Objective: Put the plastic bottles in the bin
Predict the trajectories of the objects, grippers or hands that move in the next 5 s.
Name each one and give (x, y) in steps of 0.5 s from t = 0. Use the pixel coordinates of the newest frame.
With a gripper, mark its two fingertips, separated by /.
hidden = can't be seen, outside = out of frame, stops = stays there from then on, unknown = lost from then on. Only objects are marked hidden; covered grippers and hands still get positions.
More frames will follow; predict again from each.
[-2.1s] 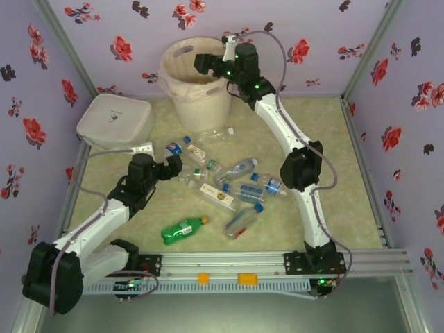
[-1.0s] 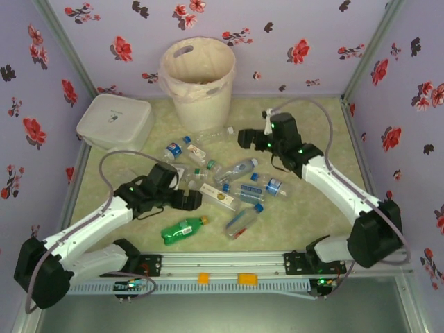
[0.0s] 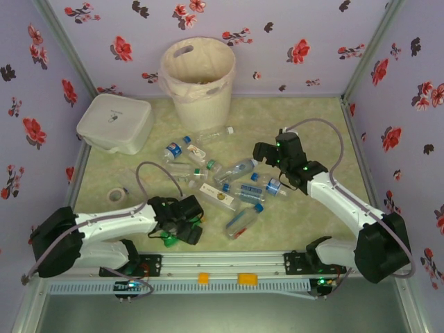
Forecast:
green soda bottle: (182, 230) (179, 228) (176, 226) (173, 198) (170, 153) (181, 103) (202, 55) (216, 56) (216, 65) hidden hidden
robot's left gripper: (172, 225)/(194, 235) (175, 227)/(191, 234) (172, 222)/(189, 228) (161, 201)/(178, 201) (155, 155)/(172, 153) (178, 99)/(195, 100) (196, 46)/(212, 47) (211, 54)/(226, 57) (206, 54)/(228, 59) (194, 63)/(220, 68) (185, 124)/(206, 125)
robot's right gripper: (260, 148)/(284, 153) (264, 146)/(287, 152) (263, 146)/(286, 153) (261, 146)/(283, 153) (259, 149)/(282, 155) (254, 152)/(275, 158) (253, 155)/(274, 160) (254, 161)/(276, 166) (255, 163)/(277, 167) (257, 160)/(280, 163) (261, 172)/(285, 173)

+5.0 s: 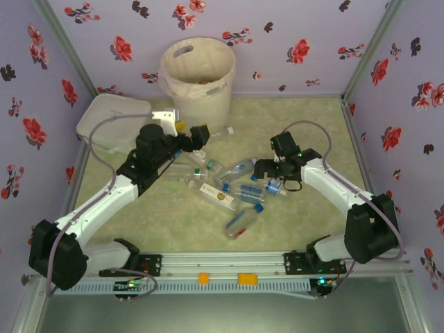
small bottle with blue cap and label: (271, 185) (271, 186) (272, 187) (274, 187) (277, 187) (275, 167) (263, 124) (245, 85) (231, 78) (216, 71) hidden
robot's left gripper: (185, 123)/(206, 124) (190, 151)/(209, 146) (193, 148)/(211, 142) (192, 148)/(211, 142) (191, 147)/(210, 141) (181, 143)/(200, 136) (153, 150)/(170, 140) (144, 158)/(160, 145) (146, 163)/(163, 151) (148, 162)/(165, 151) (146, 156)/(165, 146)
robot's right gripper: (260, 172)/(285, 173) (260, 181)/(284, 182) (263, 185)/(286, 184) (266, 186)/(287, 185) (270, 185)/(285, 185) (274, 173)/(286, 174) (258, 121)/(269, 123) (234, 63)/(244, 64) (212, 43)/(222, 42) (205, 52)/(218, 51) (203, 53)/(224, 51)

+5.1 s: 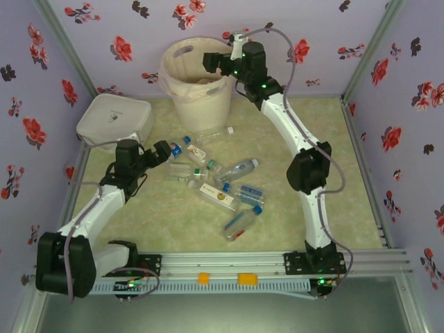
Pepsi bottle with blue cap: (174, 149) (176, 151) (176, 151) (176, 151) (174, 149) (167, 147) (159, 144) (154, 134) (146, 116) (154, 80) (187, 44)
robot's left gripper: (146, 155)/(165, 145) (150, 142)/(172, 137) (153, 148)/(175, 144) (155, 151)/(177, 148) (160, 151)/(179, 147) (155, 155)/(173, 152) (155, 157)/(170, 155) (154, 155)/(168, 153) (140, 127)/(155, 123) (156, 88)/(170, 85) (187, 54)/(201, 52)
robot's right gripper: (206, 55)/(228, 53) (232, 88)/(257, 88) (246, 136)/(270, 138) (250, 141)/(274, 145) (259, 140)/(281, 147) (256, 141)/(278, 148) (255, 142)/(277, 148) (254, 142)/(276, 148) (251, 141)/(272, 147) (241, 143)/(261, 148) (244, 147)/(264, 151)

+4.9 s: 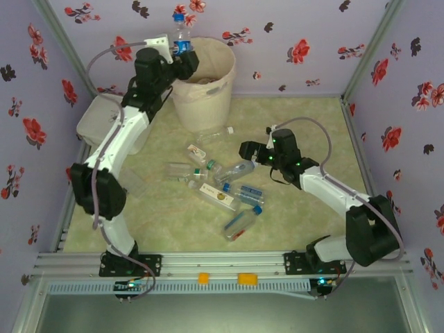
Pepsi bottle with blue cap: (181, 44) (211, 44) hidden hidden hidden hidden hidden hidden hidden hidden hidden
tall clear bottle with pale cap: (235, 171) (235, 171) (235, 171) (235, 171) (235, 171) (235, 171) (233, 170) (238, 161) (245, 148) (255, 124) (242, 80)
robot's left gripper: (181, 55)/(194, 53) (206, 53)/(220, 53) (201, 59)/(224, 59) (201, 62)/(226, 66) (176, 114)/(202, 117) (169, 151)/(192, 149) (169, 146)/(192, 144) (166, 145)/(189, 142) (164, 146)/(187, 141) (161, 148)/(184, 143) (152, 155)/(174, 148)
robot's right gripper: (243, 148)/(263, 152) (248, 144)/(269, 148) (250, 145)/(271, 149) (248, 149)/(269, 154) (238, 163)/(258, 172) (234, 162)/(251, 174) (236, 157)/(248, 169) (242, 156)/(249, 163) (251, 137)/(257, 144) (262, 113)/(269, 118) (255, 66)/(262, 70)

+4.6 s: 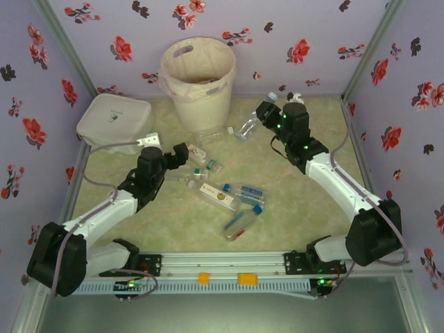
tall clear bottle with pale cap: (255, 118) (238, 71) (223, 50) (218, 59) (206, 64) (202, 66) stops
robot's left gripper: (159, 149)/(181, 144) (151, 156)/(174, 149) (149, 161)/(172, 154) (148, 164)/(170, 157) (148, 165)/(170, 158) (150, 162)/(173, 155) (157, 159)/(179, 152) (169, 176)/(186, 160) (171, 182)/(182, 160) (174, 185)/(183, 164) (172, 181)/(178, 168)
robot's right gripper: (262, 105)/(269, 110) (250, 54)/(257, 58) (227, 35)/(234, 37) (216, 40)/(230, 44) (215, 41)/(233, 43) (220, 74)/(244, 72) (234, 138)/(258, 137) (243, 151)/(266, 150) (249, 153)/(273, 152) (254, 157)/(279, 155) (255, 157)/(280, 155)

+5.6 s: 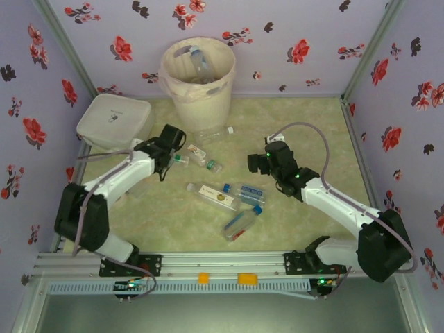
clear bottle with green neck band: (166, 155) (148, 122) (167, 58) (193, 48) (198, 61) (198, 81) stops
robot's left gripper: (154, 161)/(159, 147) (130, 128)/(140, 117) (153, 50)/(166, 44) (185, 31)/(197, 26) (181, 48)/(202, 41) (170, 49)/(193, 41) (161, 85)/(184, 81) (153, 143)/(171, 134) (152, 159)/(169, 148) (148, 160)/(165, 148) (146, 159)/(162, 148)
robot's right gripper: (254, 157)/(279, 154) (249, 153)/(273, 152) (248, 152)/(272, 152) (247, 150)/(271, 150) (248, 149)/(272, 150) (248, 149)/(272, 150) (240, 147)/(262, 152) (225, 135)/(240, 146) (215, 131)/(225, 143) (215, 128)/(222, 140) (215, 126)/(220, 137)

